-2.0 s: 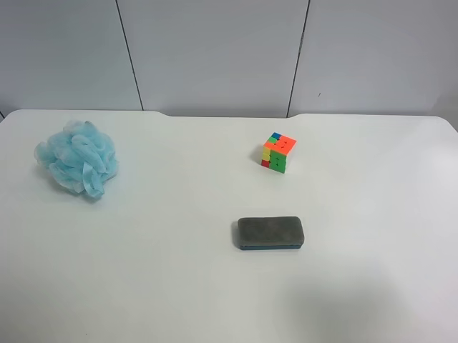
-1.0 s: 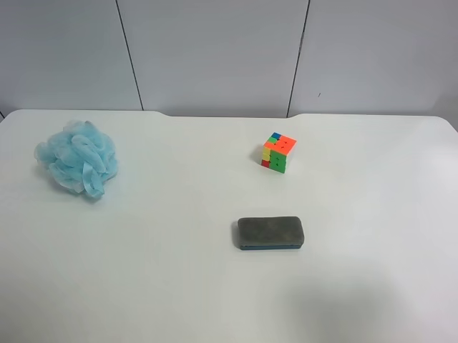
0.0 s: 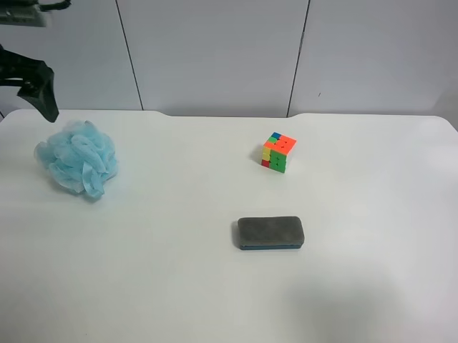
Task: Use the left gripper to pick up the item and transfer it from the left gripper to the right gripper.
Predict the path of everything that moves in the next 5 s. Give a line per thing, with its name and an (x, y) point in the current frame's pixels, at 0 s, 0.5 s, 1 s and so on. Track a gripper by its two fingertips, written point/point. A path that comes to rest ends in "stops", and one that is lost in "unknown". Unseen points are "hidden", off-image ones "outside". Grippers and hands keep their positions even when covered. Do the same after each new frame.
light blue mesh bath sponge: (77, 158) (78, 159) (78, 159) (77, 157) (76, 154) (74, 151) (87, 130) (106, 102) (180, 112) (206, 124) (213, 146)
left gripper: (0, 118)/(53, 122) (21, 131)/(75, 135) (43, 143)/(96, 147) (52, 145)/(94, 148) (58, 143)/(85, 144) (64, 141)/(75, 141) (76, 124)/(82, 121) (90, 100)/(96, 95) (158, 113)/(166, 105) (178, 122)/(187, 112) (182, 141)/(192, 128)

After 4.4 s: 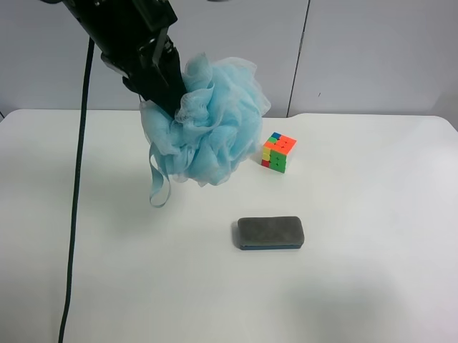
light blue mesh bath sponge: (205, 121) (212, 146) (220, 144) (231, 143) (242, 142) (246, 143) (245, 146) stops
left gripper: (177, 120)/(186, 109) (181, 140)/(191, 128) (188, 139)/(198, 126) (202, 136)/(212, 122) (216, 133)/(226, 118) (222, 139)/(231, 112) (224, 149)/(230, 104) (210, 155)/(212, 89) (161, 134)/(150, 67) (93, 123)/(69, 52) outside
right gripper: outside outside (348, 149)/(399, 89) (290, 162)/(333, 105) (231, 176)/(268, 122) (212, 178)/(237, 139) (219, 173)/(230, 157) stops

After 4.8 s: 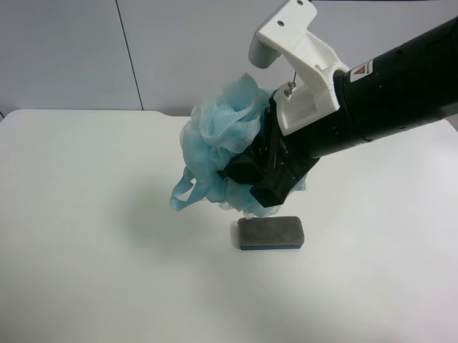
light blue mesh bath sponge: (243, 147) (243, 147) (242, 147) (244, 148) (325, 121) (358, 141) (368, 167) (361, 183) (360, 188) (357, 187) (351, 185)
right gripper: (220, 173)/(229, 159) (220, 173)/(229, 159) (219, 173)/(229, 159) (218, 172)/(228, 160) (293, 143)/(303, 136) (331, 156)/(342, 152) (347, 178)/(357, 176) (341, 194)/(365, 191) (340, 195)/(388, 186) (357, 176)/(412, 165) (393, 136)/(455, 125)

